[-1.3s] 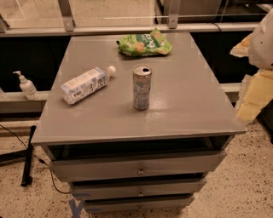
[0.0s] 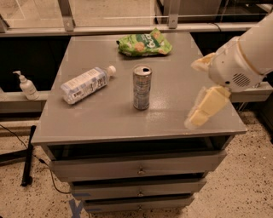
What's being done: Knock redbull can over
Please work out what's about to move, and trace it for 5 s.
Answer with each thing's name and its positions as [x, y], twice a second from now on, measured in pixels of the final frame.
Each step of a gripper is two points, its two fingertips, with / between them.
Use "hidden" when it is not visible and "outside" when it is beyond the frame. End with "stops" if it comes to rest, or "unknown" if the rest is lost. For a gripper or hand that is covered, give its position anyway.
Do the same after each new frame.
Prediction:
silver Red Bull can: [142, 87] [141, 87] [138, 85] [135, 83] [134, 80] [137, 74] [142, 78] [151, 98] [157, 112] [160, 120] [161, 121]
robot gripper with yellow fingers: [188, 126]/[192, 65] [150, 126]/[160, 69] [125, 118]/[139, 66] [119, 99]/[133, 65] [122, 82]/[131, 66] [126, 78]/[132, 60] [131, 90]/[130, 66] [148, 115]/[136, 93] [158, 132]/[140, 111] [161, 140]/[142, 120] [170, 144]/[136, 117]

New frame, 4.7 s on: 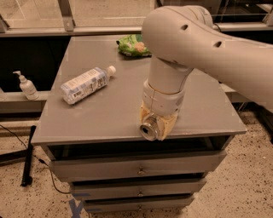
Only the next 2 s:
robot gripper with yellow fingers: [162, 140]/[142, 120] [173, 146]/[133, 116] [187, 149]/[129, 107] [205, 145]/[151, 96] [234, 137]/[187, 79]

